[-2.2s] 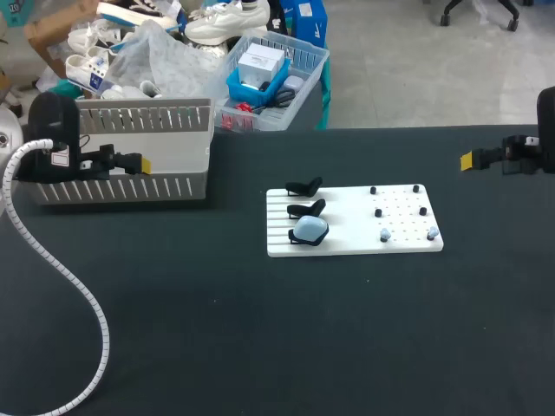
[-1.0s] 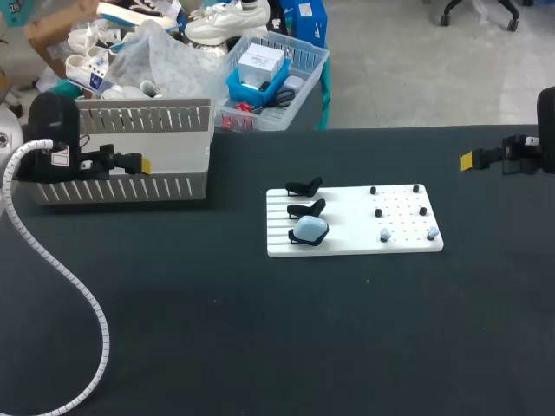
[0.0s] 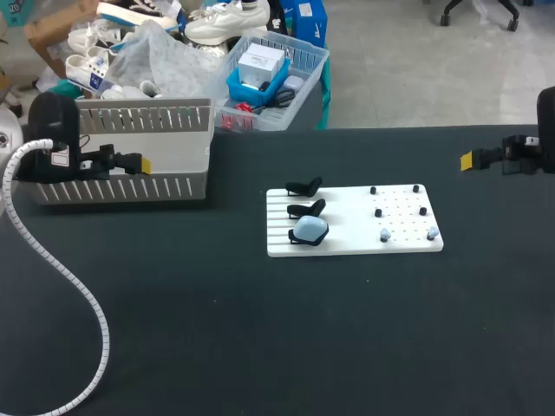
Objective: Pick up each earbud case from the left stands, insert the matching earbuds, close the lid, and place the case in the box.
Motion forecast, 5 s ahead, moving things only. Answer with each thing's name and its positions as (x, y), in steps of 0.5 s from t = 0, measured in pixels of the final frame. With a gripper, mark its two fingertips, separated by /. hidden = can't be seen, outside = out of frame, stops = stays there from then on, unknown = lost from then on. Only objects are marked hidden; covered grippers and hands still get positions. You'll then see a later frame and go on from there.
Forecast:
robot's left gripper: (109, 175)/(149, 170) (139, 157)/(172, 173) (167, 160)/(184, 197) (190, 166)/(188, 210) (208, 176)/(207, 217) (233, 189)/(232, 232) (258, 199)/(260, 242) (274, 197)/(281, 237) (277, 202)/(283, 241) (282, 207)/(290, 242) (288, 213)/(295, 240)

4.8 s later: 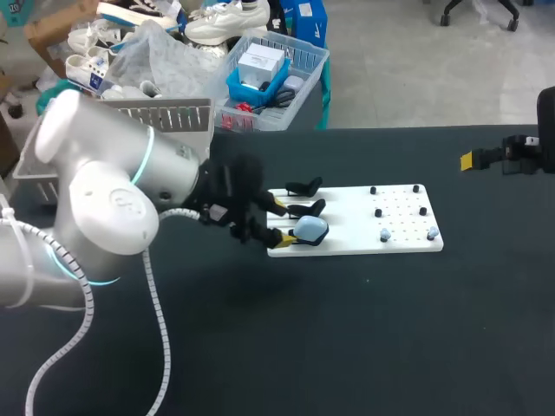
robot's left gripper: (285, 214)/(292, 242) (290, 211)/(297, 237) (291, 216)/(298, 240) (295, 222)/(301, 244) (298, 223)/(304, 243) (298, 225)/(304, 243) stops

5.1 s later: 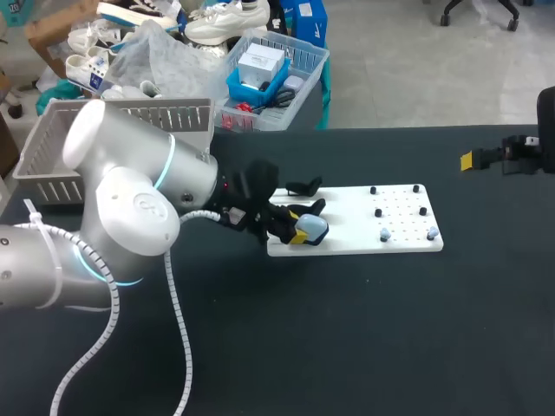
light blue earbud case: (310, 227) (310, 226) (310, 227) (310, 227) (310, 227) (310, 228) (310, 228) (309, 224) (309, 222) (309, 213) (311, 201)
robot's left gripper: (301, 227)/(305, 238) (300, 227)/(304, 237) (300, 228)/(304, 238) (300, 228)/(304, 238) (300, 228)/(304, 238) (298, 227)/(303, 242) (300, 225)/(304, 238) (300, 226)/(304, 236) (300, 224)/(304, 233) (301, 214)/(305, 223) (297, 201)/(301, 210)
robot's right gripper: (465, 165)/(503, 169) (465, 165)/(503, 169) (465, 165)/(503, 169) (465, 165)/(503, 169) (465, 165)/(503, 169) (465, 165)/(503, 169) (465, 165)/(503, 169) (465, 165)/(503, 169) (465, 165)/(503, 169) (465, 165)/(503, 169) (455, 160)/(493, 158)

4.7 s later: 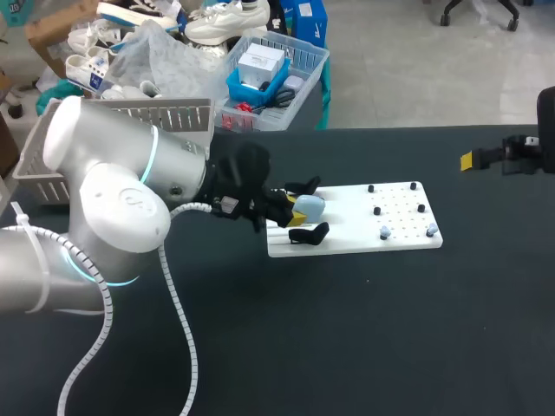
light blue earbud case: (309, 209) (313, 196) (324, 184) (334, 175) (338, 172) (340, 172) (341, 174) (343, 176) (343, 171) (352, 171) (362, 177)
robot's left gripper: (300, 211)/(303, 220) (300, 198)/(305, 208) (317, 185)/(321, 195) (326, 177)/(332, 187) (329, 175)/(335, 185) (331, 175)/(336, 186) (331, 176)/(336, 187) (333, 182)/(338, 193) (334, 173)/(339, 184) (342, 176)/(346, 187) (354, 182)/(358, 194)
robot's right gripper: (465, 165)/(503, 169) (435, 161)/(472, 155) (400, 165)/(432, 156) (368, 178)/(398, 167) (357, 180)/(387, 170) (354, 181)/(384, 172) (354, 180)/(384, 171) (355, 178)/(385, 169) (374, 171)/(407, 163) (398, 194)/(437, 186) (415, 215)/(455, 210)

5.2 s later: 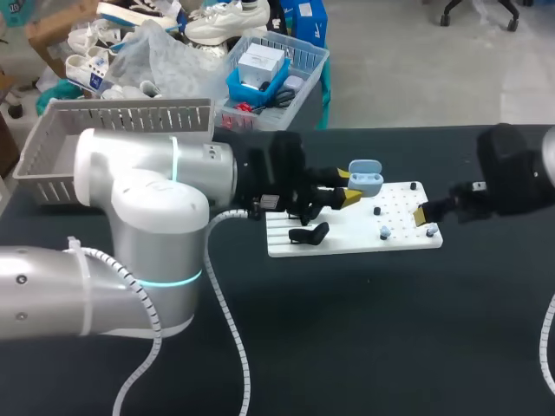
robot's right gripper: (419, 221)/(458, 217) (423, 226)/(462, 224) (428, 226)/(466, 223) (428, 226)/(468, 215) (430, 237)/(472, 219) (426, 242)/(470, 219) (428, 243)/(474, 223) (420, 249)/(463, 229) (416, 245)/(456, 222) (426, 235)/(450, 219) (425, 236)/(443, 225)

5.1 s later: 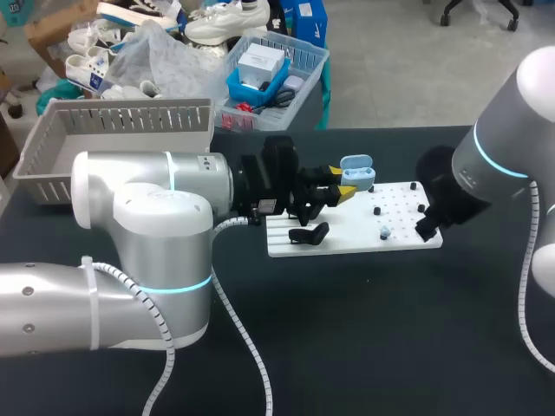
robot's right gripper: (424, 237)/(442, 226) (427, 237)/(443, 227) (429, 234)/(442, 226) (431, 234)/(440, 229) (432, 233)/(438, 230) (432, 233)/(438, 230) (432, 228)/(438, 224) (427, 218)/(433, 214) (431, 219)/(437, 216) (431, 219)/(437, 216) (437, 219)/(443, 216)

